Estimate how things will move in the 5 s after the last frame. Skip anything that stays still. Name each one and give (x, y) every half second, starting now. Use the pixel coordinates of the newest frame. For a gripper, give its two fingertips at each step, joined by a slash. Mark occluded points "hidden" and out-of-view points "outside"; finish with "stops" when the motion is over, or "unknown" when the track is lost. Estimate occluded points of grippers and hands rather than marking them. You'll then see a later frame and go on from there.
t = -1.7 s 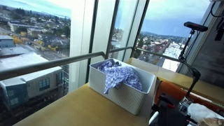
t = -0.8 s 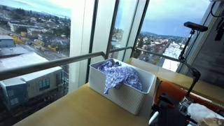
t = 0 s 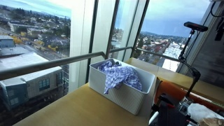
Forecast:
gripper: (218, 40)/outside (218, 40)/outside (218, 40)/outside (218, 40)/outside (218, 40)/outside (218, 40)/outside (214, 40)/(222, 44) (183, 39)/(188, 44) (158, 43)/(158, 48) (140, 54)/(139, 60) (134, 63)/(134, 69)

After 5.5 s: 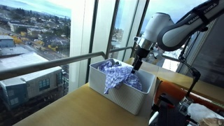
purple checkered garment: (120, 76) (120, 76) (120, 77) (119, 77) (119, 77) (122, 77) (126, 71) (126, 50) (125, 29) (125, 18) (133, 4)
dark garment: (120, 81) (120, 81) (120, 81) (120, 82) (120, 82) (122, 81) (127, 78) (128, 69) (128, 60) (132, 54) (129, 58)
gripper: (133, 66)/(132, 73) (129, 67)/(128, 74) (124, 72)/(122, 79) (121, 78)/(119, 84) (121, 78)/(120, 81) (129, 78)/(129, 78) (135, 61)/(135, 61) (138, 26)/(138, 26) outside outside outside

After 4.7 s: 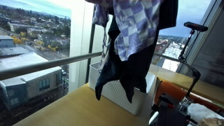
purple checkered garment: (131, 7) (129, 3) (35, 24) (57, 42) (74, 65) (80, 81) (83, 90) (85, 100) (82, 105) (80, 109) (80, 111)
dark garment: (132, 51) (124, 64) (86, 72) (84, 95) (95, 114) hidden hidden hidden hidden hidden hidden
gripper: outside outside outside outside (86, 7)/(86, 7) (98, 48)/(98, 49) (97, 74)/(97, 74) (95, 77)/(95, 77) (92, 80)/(92, 80) (89, 90)/(89, 90) (89, 96)/(89, 98)

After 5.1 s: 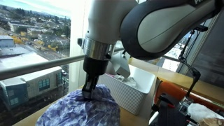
gripper: (89, 95)/(88, 100) (91, 71)/(85, 81) (103, 52)/(97, 59) (115, 55)/(111, 61) (124, 61)/(120, 67) (126, 73)/(123, 80) (124, 84)/(123, 93) (122, 90)/(120, 99) (120, 92)/(119, 97) (118, 92)/(118, 93) (117, 82)/(117, 83)

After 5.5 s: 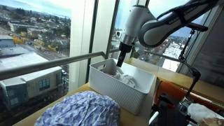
off-white towel: (124, 81) (124, 81) (124, 81) (124, 81) (124, 82) (124, 82) (123, 82) (120, 73) (118, 64) (119, 43) (109, 47)
gripper: (119, 65)/(119, 66) (123, 64)/(122, 67) (128, 73)/(127, 80) (128, 76)/(127, 84) (128, 76)/(127, 84) (127, 79)/(125, 86) (124, 81)/(124, 84) (121, 77)/(121, 78) (121, 58)/(121, 58) (124, 36)/(124, 37) (118, 39)/(118, 40)

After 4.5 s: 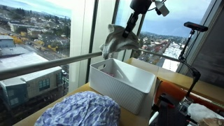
off-white towel: (119, 41) (109, 48) (104, 90) (97, 108) (89, 121) (89, 117) (89, 116) stops
gripper: (124, 36)/(124, 36) (118, 40)/(118, 41) (112, 71)/(112, 73) (102, 119)/(102, 122) outside (97, 116)/outside (107, 77)/(105, 91) (122, 54)/(122, 63) (125, 52)/(126, 61) (130, 45)/(131, 52) (136, 22)/(138, 28)

